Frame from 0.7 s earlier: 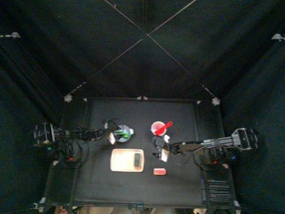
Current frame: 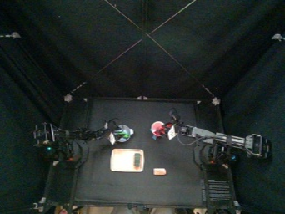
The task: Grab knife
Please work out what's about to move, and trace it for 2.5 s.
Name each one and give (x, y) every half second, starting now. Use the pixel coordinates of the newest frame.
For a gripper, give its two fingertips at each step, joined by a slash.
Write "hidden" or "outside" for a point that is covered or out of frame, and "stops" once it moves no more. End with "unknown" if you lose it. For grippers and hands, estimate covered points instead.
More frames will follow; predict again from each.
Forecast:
robot's right gripper: (157, 131)/(163, 126) (167, 119)/(174, 117) (171, 121)/(179, 120) (167, 123)/(173, 122) (166, 125)/(171, 124) (165, 126)/(169, 125)

